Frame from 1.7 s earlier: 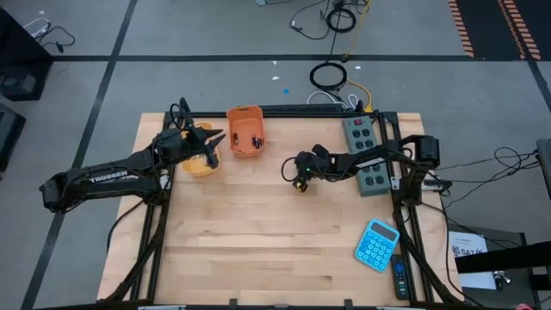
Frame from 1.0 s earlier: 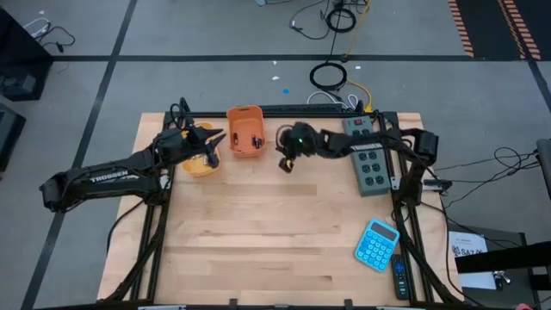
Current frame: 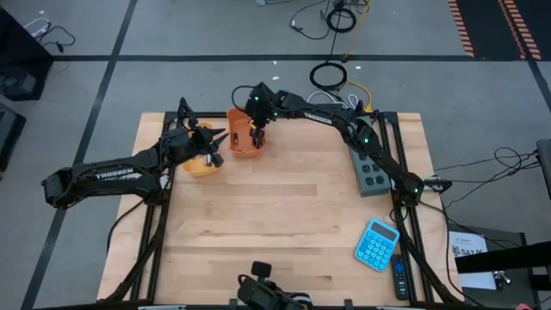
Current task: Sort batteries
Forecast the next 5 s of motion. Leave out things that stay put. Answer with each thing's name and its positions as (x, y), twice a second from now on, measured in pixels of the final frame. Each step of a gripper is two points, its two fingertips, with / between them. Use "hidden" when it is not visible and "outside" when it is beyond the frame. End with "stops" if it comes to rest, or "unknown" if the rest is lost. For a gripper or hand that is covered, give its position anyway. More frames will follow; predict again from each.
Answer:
orange plastic tray: (246, 131) (246, 131) (251, 131) (251, 131) (251, 132) (251, 134) (255, 144) stops
yellow plastic tray: (198, 150) (198, 150) (198, 150) (198, 150) (198, 150) (205, 156) (212, 159) stops
robot's left gripper: (225, 129)/(228, 134) (225, 129)/(228, 133) (223, 131)/(226, 135) (211, 140)/(215, 143) (213, 157)/(216, 160) (225, 166)/(226, 169) (231, 173)/(232, 177) (233, 165)/(234, 170) (231, 164)/(233, 168) (234, 167)/(236, 171) (224, 168)/(226, 173)
robot's right gripper: (250, 120)/(250, 120) (252, 124)/(254, 117) (265, 129)/(266, 123) (252, 142)/(252, 135) (254, 143)/(254, 136) (258, 153)/(257, 146) (265, 163)/(263, 157) (249, 150)/(248, 142) (255, 145)/(255, 140) (284, 145)/(284, 142) (307, 150)/(308, 148)

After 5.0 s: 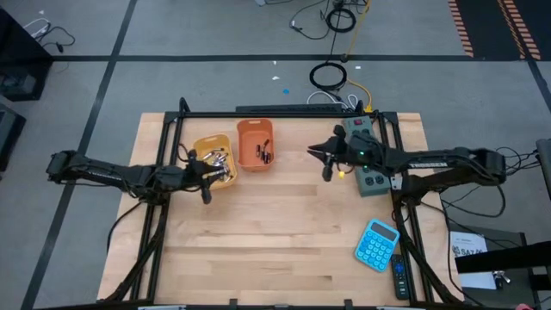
robot's left gripper: (224, 168)/(226, 173) (216, 164)/(216, 165) (214, 165)/(214, 165) (213, 173)/(213, 173) (214, 178)/(214, 179) stops
robot's right gripper: (307, 150)/(308, 148) (329, 154)/(329, 152) (337, 156)/(337, 156) (343, 158)/(343, 158) (346, 161)/(346, 161) (348, 154)/(348, 154) stops

